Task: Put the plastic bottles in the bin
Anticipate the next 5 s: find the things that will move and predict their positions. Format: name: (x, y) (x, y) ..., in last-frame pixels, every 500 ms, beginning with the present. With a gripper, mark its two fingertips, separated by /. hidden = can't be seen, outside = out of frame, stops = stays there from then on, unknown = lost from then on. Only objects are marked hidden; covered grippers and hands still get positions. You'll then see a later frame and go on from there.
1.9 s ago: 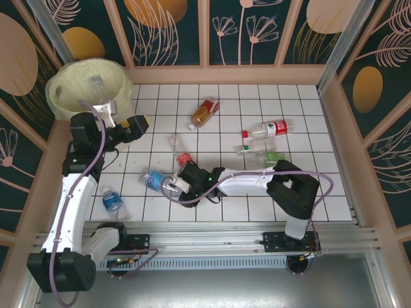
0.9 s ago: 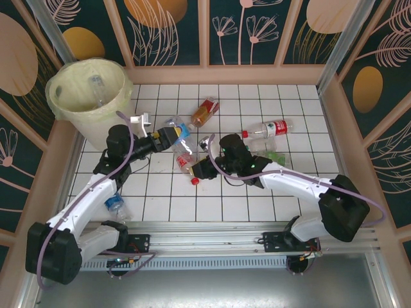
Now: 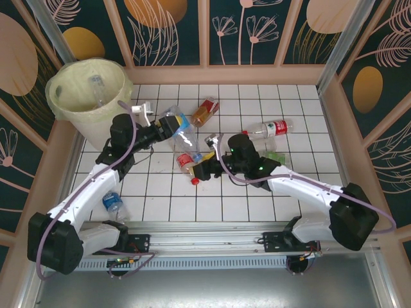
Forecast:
large clear bottle with blue label and blue cap: (182, 132) (148, 76) (91, 57) (100, 74) (106, 85) stops
small clear bottle with blue label and white cap: (115, 205) (115, 205) (115, 205) (115, 205) (115, 205) (115, 205) (115, 205) (115, 205) (112, 208) (113, 209) (128, 200)
robot's left gripper: (173, 122)/(180, 119) (136, 70)/(152, 66) (71, 54)/(91, 46) (77, 67)/(97, 61) (78, 72)/(104, 64) (81, 85)/(109, 76) (95, 139)/(121, 128) (107, 181)/(130, 169) (107, 195)/(127, 183) (104, 201)/(123, 190) (122, 173)/(137, 160)
robot's right gripper: (192, 168)/(202, 160) (201, 162)/(213, 151) (203, 167)/(216, 157) (204, 168)/(217, 157) (205, 168)/(218, 158) (208, 164)/(222, 154) (210, 165)/(224, 156) (211, 163)/(226, 155) (210, 164)/(226, 157) (214, 164)/(229, 157) (215, 164)/(230, 158)

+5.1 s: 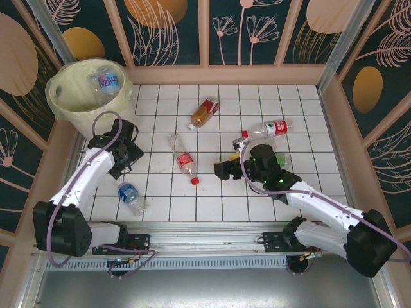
small clear bottle with blue label and white cap: (132, 198) (132, 198) (138, 195) (145, 182) (161, 158) (159, 110) (135, 70) (87, 68) hidden hidden hidden
robot's left gripper: (120, 171)/(135, 157) (120, 198)/(138, 183) (128, 197)/(140, 186) (135, 184)/(145, 173) (158, 159)/(167, 151) (154, 102)/(167, 99) (127, 67)/(143, 64) (71, 65)/(88, 57) (57, 83)/(74, 75) (53, 88)/(77, 77) (74, 71)/(103, 61)
robot's right gripper: (215, 164)/(229, 158) (215, 165)/(229, 158) (215, 165)/(230, 158) (216, 165)/(230, 158) (214, 161)/(228, 152) (211, 158)/(222, 143) (215, 158)/(225, 137) (215, 158)/(225, 138) (216, 157)/(227, 139) (220, 148)/(237, 136) (236, 144)/(258, 146)

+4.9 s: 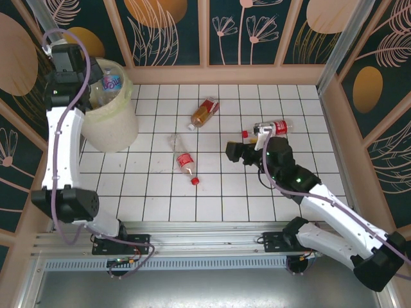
clear bottle with green label: hidden (270, 160) (270, 160) (270, 160) (268, 159) (269, 161) (267, 157) (258, 153) (247, 150) (238, 139) (230, 124)
robot's left gripper: (60, 77)/(87, 65) (131, 89)/(157, 88) (180, 118)/(200, 124) (181, 120)/(200, 127) (181, 122)/(200, 129) (183, 123)/(202, 130) (202, 147)/(215, 157) (225, 156)/(233, 166) (239, 150)/(247, 159) (243, 149)/(248, 154) (241, 144)/(248, 149)
robot's right gripper: (229, 143)/(250, 141) (260, 139)/(279, 151) (280, 147)/(292, 166) (280, 157)/(287, 176) (279, 152)/(285, 170) (279, 154)/(283, 166) (278, 142)/(286, 152) (253, 134)/(264, 139) (241, 132)/(250, 134) (241, 130)/(249, 132) (240, 129)/(254, 130)

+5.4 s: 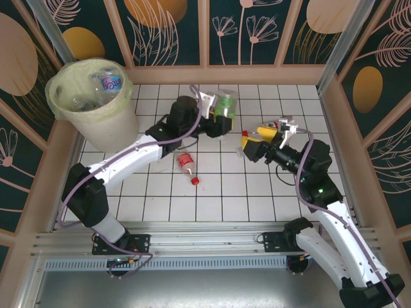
clear bottle with green label: (224, 112) (173, 69) (92, 60) (86, 78) (80, 96) hidden hidden hidden (74, 105) stops
robot's left gripper: (223, 117)/(233, 121) (170, 76)/(184, 77) (92, 70)/(106, 65) (76, 90)/(89, 84) (69, 98)/(91, 86) (63, 88)/(89, 76) (126, 113)/(146, 112) (165, 126)/(180, 132) (194, 142)/(209, 150) (200, 147)/(216, 155) (211, 157)/(225, 163)
robot's right gripper: (243, 138)/(257, 129) (240, 148)/(250, 129) (232, 150)/(241, 131) (230, 139)/(245, 128) (241, 129)/(261, 132) (264, 129)/(280, 139) (263, 135)/(278, 146) (259, 136)/(272, 146) (255, 134)/(269, 143) (255, 135)/(267, 141) (246, 129)/(257, 133)

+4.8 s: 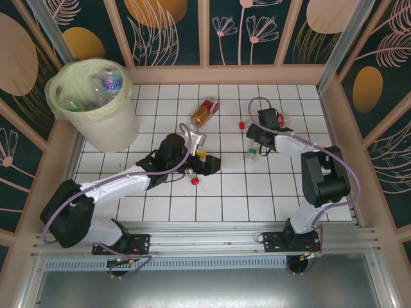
clear bottle with green neck band: (256, 141) (248, 141) (239, 141) (238, 141) (236, 140) (214, 118) (175, 77) (108, 64) (84, 78) (87, 90) (90, 97)
robot's left gripper: (207, 155)/(222, 161) (218, 157)/(229, 160) (232, 158)/(240, 161) (236, 158)/(241, 159) (236, 157)/(240, 158) (224, 138)/(229, 138) (186, 95)/(194, 95) (108, 81)/(117, 78) (89, 96)/(99, 91) (84, 98)/(104, 88) (87, 91)/(111, 84)
robot's right gripper: (252, 132)/(263, 137) (237, 126)/(249, 129) (232, 129)/(243, 131) (232, 131)/(243, 133) (230, 129)/(245, 133) (232, 128)/(249, 126) (225, 149)/(235, 133) (225, 152)/(233, 134) (225, 152)/(233, 135) (222, 146)/(234, 132) (207, 150)/(220, 142)

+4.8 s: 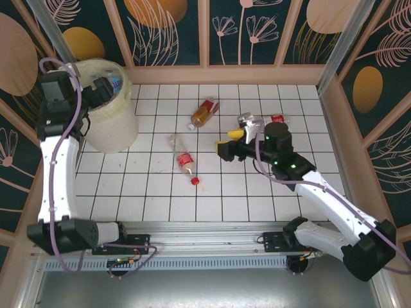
empty cola bottle with red label: (183, 158) (183, 158) (183, 157) (182, 157) (182, 154) (184, 140) (178, 143) (176, 144) (175, 135) (143, 105) (112, 75)
robot's left gripper: (80, 95)/(104, 84) (117, 111)/(137, 109) (145, 145)/(160, 142) (150, 148)/(165, 144) (152, 148)/(167, 144) (163, 152)/(174, 144) (172, 144)/(179, 137) (171, 140)/(176, 135) (169, 129)/(175, 125) (159, 89)/(171, 87) (106, 60)/(122, 56)
robot's right gripper: (216, 144)/(228, 134) (197, 158)/(210, 151) (188, 174)/(199, 167) (190, 177)/(200, 172) (192, 177)/(198, 173) (195, 165)/(200, 162) (191, 169)/(195, 166) (192, 172)/(196, 169) (195, 174)/(204, 165) (207, 162)/(218, 147) (214, 156)/(226, 136)

